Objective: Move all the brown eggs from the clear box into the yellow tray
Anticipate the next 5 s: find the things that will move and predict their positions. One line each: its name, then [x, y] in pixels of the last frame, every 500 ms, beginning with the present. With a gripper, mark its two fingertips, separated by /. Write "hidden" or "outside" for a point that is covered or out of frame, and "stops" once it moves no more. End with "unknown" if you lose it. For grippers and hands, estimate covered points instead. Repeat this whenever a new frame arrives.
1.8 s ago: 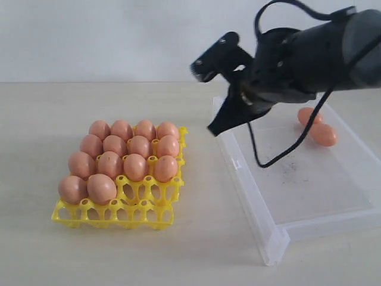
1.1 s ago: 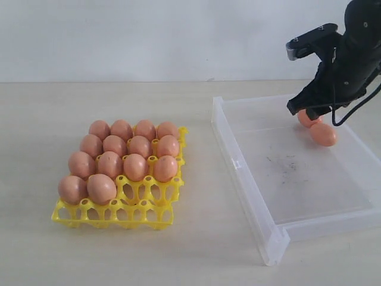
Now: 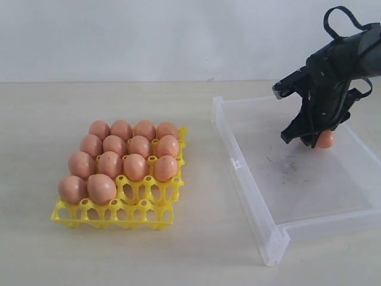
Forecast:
brown egg: [322, 138] [322, 139] hidden [162, 106] [141, 148] [124, 172] [119, 181] [120, 182] [126, 187] [132, 190] [132, 190]
robot's right gripper: [305, 142]/[326, 129] [307, 142]/[325, 132] [285, 118]/[306, 113] [165, 99]/[182, 87] [135, 151]/[147, 133] [105, 183]/[116, 163] [109, 187]/[120, 168] [108, 187]/[119, 167] [108, 187]/[120, 167] [108, 186]/[120, 166] [131, 111]/[138, 106]

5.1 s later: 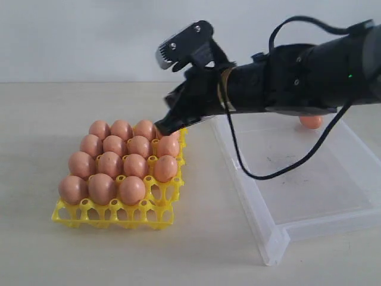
brown egg: [310, 117] [310, 117] [310, 117] [310, 117] [309, 122] [308, 125] [308, 126] [303, 120] [295, 113] hidden [199, 97]
robot's right gripper: [172, 100]/[173, 99] [318, 83]/[318, 83] [290, 112]/[314, 102] [289, 115]/[312, 105] [295, 127]/[318, 118] [292, 130]/[314, 120] [293, 128]/[309, 120] [288, 124]/[306, 117] [284, 110]/[304, 107] [244, 107]/[264, 102] [197, 88]/[214, 81]

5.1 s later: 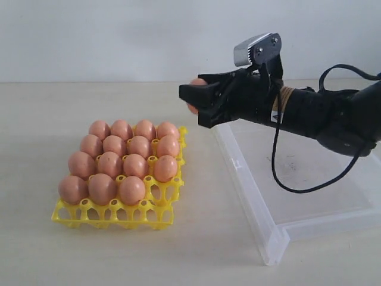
brown egg: [199, 97] [158, 169] [150, 181] [150, 180] [158, 189] [160, 191] stops
robot's right gripper: [184, 89]/[200, 80] [132, 187]/[140, 165] [134, 180]/[142, 159] [134, 185]/[142, 165] [134, 187]/[143, 164] [126, 144]/[136, 126] [230, 79]/[230, 79] [302, 106]/[302, 106] [333, 129]/[333, 129] [327, 34]/[327, 34] outside

